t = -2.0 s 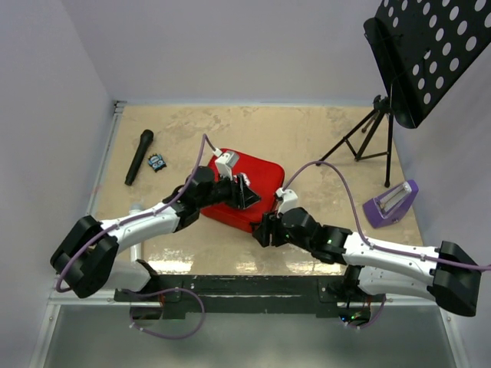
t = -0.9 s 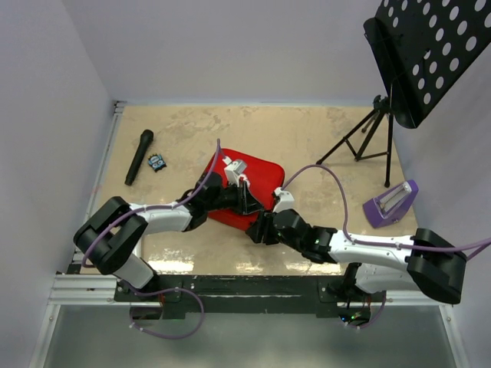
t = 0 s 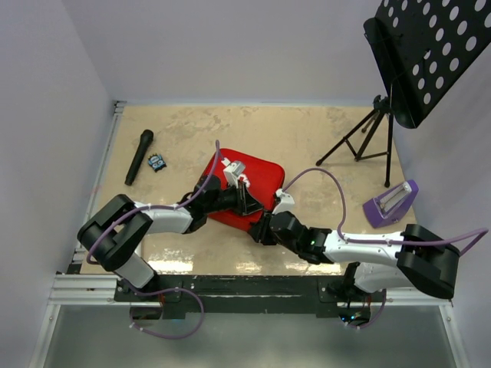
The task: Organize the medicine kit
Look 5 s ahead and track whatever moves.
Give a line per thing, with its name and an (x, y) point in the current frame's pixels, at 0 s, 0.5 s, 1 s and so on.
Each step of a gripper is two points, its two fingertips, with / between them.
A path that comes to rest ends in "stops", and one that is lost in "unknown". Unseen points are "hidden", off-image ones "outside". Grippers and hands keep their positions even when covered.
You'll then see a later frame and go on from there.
robot's left gripper: (262, 206)/(263, 207) (262, 206)/(263, 206) (263, 206)/(263, 206) (263, 206)/(263, 206) (263, 206)/(263, 206) (263, 206)/(263, 206) (263, 206)/(264, 206) (263, 207)/(264, 208) (248, 203)/(261, 207) (215, 221)/(234, 212) (205, 219)/(222, 206)
robot's right gripper: (249, 230)/(253, 230) (250, 227)/(253, 228) (247, 226)/(253, 226) (244, 229)/(252, 230) (246, 226)/(255, 227) (250, 227)/(254, 228) (251, 226)/(251, 226) (258, 226)/(258, 226) (261, 226)/(261, 226) (259, 223)/(259, 223) (255, 225)/(255, 225)

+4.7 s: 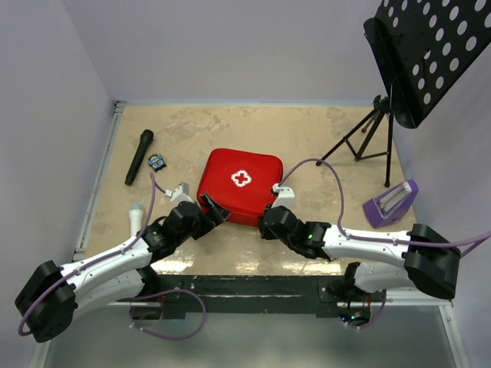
red first-aid kit case: (239, 187) (238, 188) (241, 187) (245, 186) (245, 186) (244, 184) (243, 182) (243, 182) (243, 182) (244, 182) (263, 182)
robot's left gripper: (211, 224)/(229, 212) (198, 213)/(213, 200) (197, 199)/(202, 194) (201, 189)/(201, 189) (199, 187)/(199, 187) (197, 179)/(197, 179) (182, 174)/(193, 166) (206, 197)/(221, 188) (233, 223)/(250, 212) (237, 218)/(246, 211) (237, 209)/(237, 208)

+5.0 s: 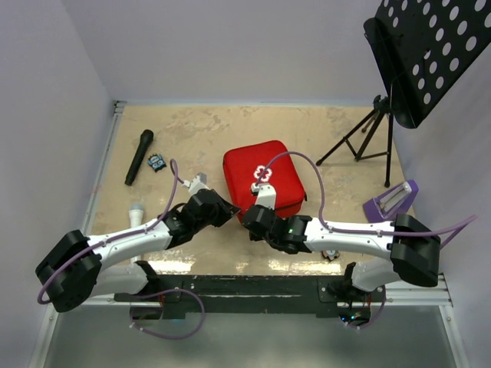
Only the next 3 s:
red first-aid kit case: (263, 182) (256, 184) (248, 182) (241, 179) (236, 177) stops
robot's left gripper: (237, 208)/(237, 208) (222, 205)/(222, 205) (202, 197)/(202, 197) (201, 193)/(201, 193) (191, 193)/(198, 188) (166, 190)/(188, 180) (154, 194)/(178, 183)
robot's right gripper: (251, 225)/(251, 225) (253, 224)/(253, 224) (268, 223)/(268, 223) (280, 209)/(280, 209) (281, 208)/(294, 211) (270, 198)/(285, 198) (274, 175)/(295, 175)

